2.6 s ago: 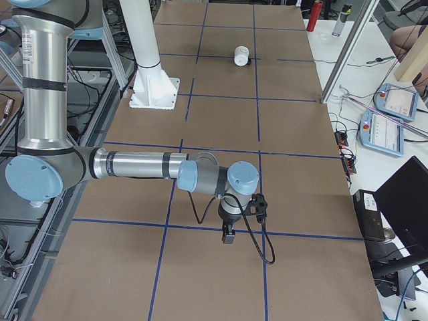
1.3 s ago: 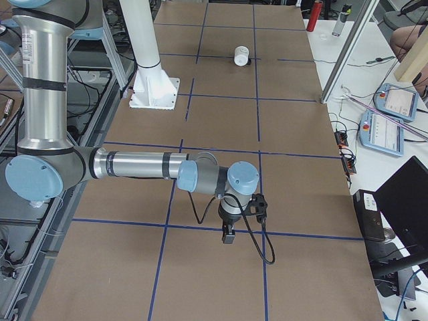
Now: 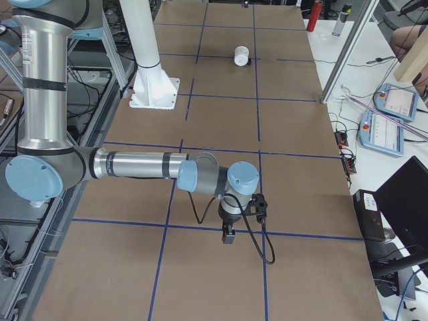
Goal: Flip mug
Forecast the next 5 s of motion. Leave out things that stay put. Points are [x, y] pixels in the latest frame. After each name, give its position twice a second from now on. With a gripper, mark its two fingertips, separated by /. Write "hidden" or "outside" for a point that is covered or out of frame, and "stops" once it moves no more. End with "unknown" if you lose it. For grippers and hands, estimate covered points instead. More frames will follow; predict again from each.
robot's left gripper: [241, 9]/[243, 10] [240, 25]/[244, 23] [243, 33]/[247, 29] [246, 38]/[248, 33] [245, 39]/[246, 34] [242, 43]/[244, 36] [241, 48]/[244, 41] [240, 48]/[243, 41] [239, 52]/[242, 44] [239, 56]/[242, 49] [241, 55]/[242, 54]

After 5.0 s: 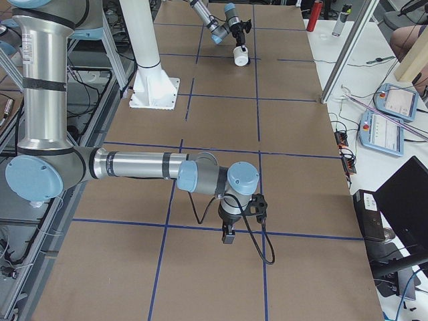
white mug with black handle: [241, 56] [241, 54] [246, 56] [246, 65] [243, 75] [241, 85] [238, 88] [236, 89] stops
robot's left gripper: [241, 55]/[242, 54] [241, 52]/[241, 51] [245, 54]/[246, 53] [254, 66]/[255, 66] [249, 81]/[250, 81] [242, 91]/[243, 92] [239, 95]/[239, 95] [238, 95]/[239, 96] [239, 96]/[240, 96] [238, 95]/[239, 98] [238, 85]/[242, 96]

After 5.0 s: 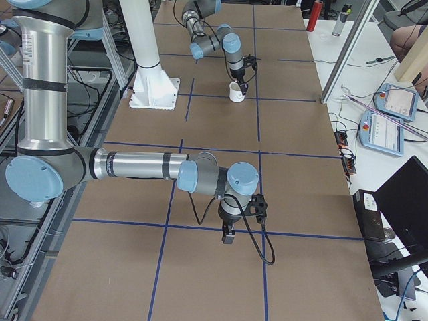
robot's left gripper: [238, 84]/[242, 95] [246, 65]/[250, 75] [253, 37]/[255, 46] [252, 16]/[251, 24] [247, 0]/[244, 7] outside outside outside stops

